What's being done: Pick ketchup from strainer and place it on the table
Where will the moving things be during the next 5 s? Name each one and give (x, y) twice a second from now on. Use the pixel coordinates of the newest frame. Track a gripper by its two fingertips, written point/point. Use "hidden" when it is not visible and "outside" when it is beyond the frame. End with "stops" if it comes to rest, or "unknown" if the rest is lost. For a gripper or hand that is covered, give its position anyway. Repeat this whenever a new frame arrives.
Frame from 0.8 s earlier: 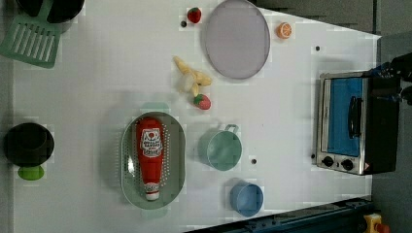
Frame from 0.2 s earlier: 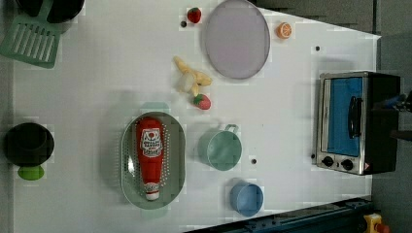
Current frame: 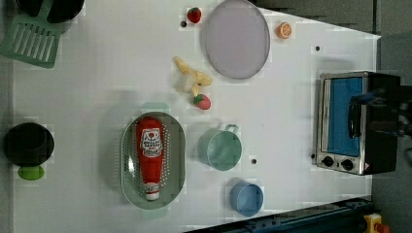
red ketchup bottle: (151, 154) (151, 154) (151, 154) (151, 154) (152, 153) (147, 152) (156, 165) (174, 159) (220, 134) (288, 102) (309, 105)
black robot gripper: (352, 100)/(356, 125) (233, 142)/(235, 152) (167, 152)/(170, 163) (147, 145)/(148, 152) (140, 139)/(142, 144) (134, 137)/(135, 141) (145, 146)/(146, 150) (163, 136)/(164, 141) (210, 111)/(211, 116) (283, 80)/(287, 89) (305, 87)/(310, 96)

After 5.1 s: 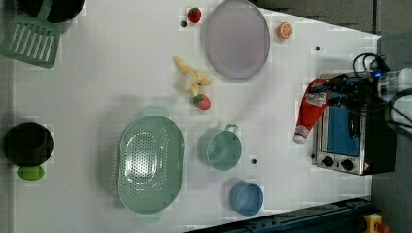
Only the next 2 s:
red ketchup bottle: (313, 107) (277, 126) (258, 126) stops
black robot gripper: (309, 89)/(314, 98) (272, 109)/(278, 118) (262, 108)/(280, 122) (316, 87)/(333, 105) (369, 67)/(382, 94)

